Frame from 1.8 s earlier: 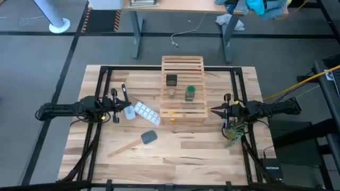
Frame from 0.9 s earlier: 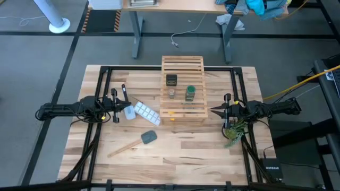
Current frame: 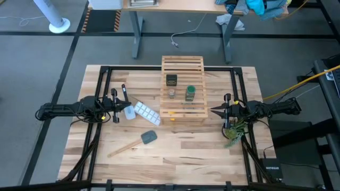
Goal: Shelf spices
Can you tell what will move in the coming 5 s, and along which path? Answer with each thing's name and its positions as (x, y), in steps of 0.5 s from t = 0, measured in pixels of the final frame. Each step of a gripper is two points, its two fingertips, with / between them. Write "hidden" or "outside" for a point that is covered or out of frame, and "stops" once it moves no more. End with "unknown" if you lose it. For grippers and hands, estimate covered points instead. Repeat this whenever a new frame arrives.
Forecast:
robot's right gripper: (210, 111)/(211, 109) (210, 110)/(211, 108) (212, 110)/(213, 103) (211, 106)/(212, 98) (201, 101)/(204, 92) (193, 96)/(195, 88) (191, 98)/(192, 90) stops

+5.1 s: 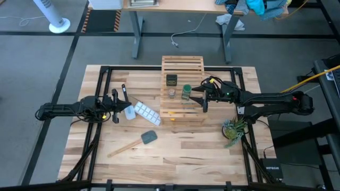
green-lidded spice jar: (186, 92) (186, 92) (186, 92) (186, 92) (186, 91) (187, 100) (183, 124) (171, 139) (159, 150) (156, 150) (155, 148)
robot's right gripper: (189, 97)/(191, 89) (189, 97)/(191, 89) (188, 99)/(190, 87) (183, 98)/(185, 87) (183, 96)/(184, 90) (183, 105)/(184, 98) (180, 128)/(181, 120) (164, 148)/(165, 140) (155, 155)/(156, 147) (152, 153)/(153, 146) (152, 150)/(153, 143)

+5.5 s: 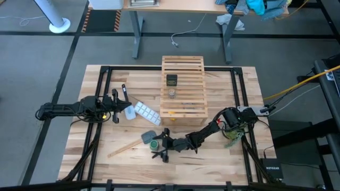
robot's left gripper: (131, 104)/(131, 104) (131, 104)/(131, 104) (131, 104)/(131, 104) (131, 104)/(131, 104) (131, 104)/(131, 104) (131, 104)/(131, 104) (131, 103)/(131, 103) (131, 101)/(131, 101) (131, 93)/(132, 98) (134, 96)/(135, 102) (147, 93)/(149, 99)
robot's right gripper: (151, 152)/(152, 139) (150, 151)/(151, 139) (150, 148)/(150, 139) (153, 151)/(153, 143) (173, 142)/(175, 136) (189, 134)/(191, 130) (195, 125)/(197, 121) (191, 106)/(193, 102) (188, 106)/(190, 103) (184, 96)/(186, 92) (182, 93)/(184, 90)

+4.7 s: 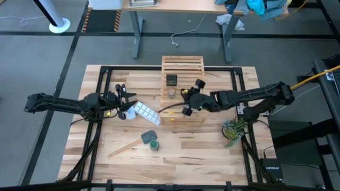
robot's left gripper: (137, 95)/(138, 101) (154, 89)/(155, 96) (161, 89)/(162, 95) (168, 90)/(169, 96) (169, 90)/(169, 96) (169, 91)/(169, 97) (168, 93)/(168, 99) (168, 94)/(168, 99) (168, 93)/(168, 98) (168, 91)/(169, 97) (168, 89)/(169, 97)
robot's right gripper: (181, 94)/(183, 90) (182, 94)/(184, 90) (182, 94)/(183, 90) (180, 96)/(182, 93) (176, 98)/(177, 95) (172, 98)/(174, 95) (172, 99)/(173, 95) (171, 99)/(172, 95) stops

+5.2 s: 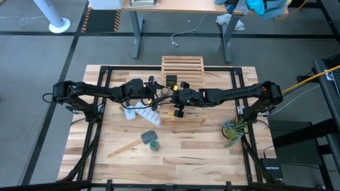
small clear spice shaker: (165, 92) (163, 92) (161, 92) (152, 105) (143, 120) (145, 129) (142, 127) stops
robot's left gripper: (168, 89)/(169, 97) (168, 90)/(169, 96) (165, 87)/(167, 93) (151, 99)/(154, 105) (145, 119)/(148, 124) (147, 128)/(150, 133) (144, 127)/(147, 132) (140, 123)/(144, 126) (144, 124)/(149, 129) (144, 122)/(150, 128) (145, 121)/(150, 126)
robot's right gripper: (170, 100)/(171, 97) (174, 101)/(175, 97) (183, 105)/(184, 101) (190, 113)/(191, 110) (193, 123)/(194, 119) (194, 127)/(196, 124) stops

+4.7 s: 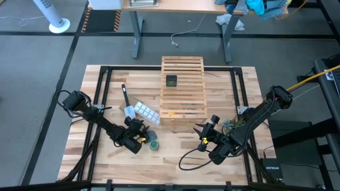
robot's left gripper: (145, 121)/(150, 126) (146, 122)/(150, 126) (147, 117)/(151, 122) (154, 107)/(158, 113) (153, 87)/(156, 94) (154, 81)/(156, 87) (159, 80)/(160, 86) (164, 79)/(164, 85) (170, 82)/(170, 88) (174, 82)/(174, 88) (175, 82)/(175, 85)

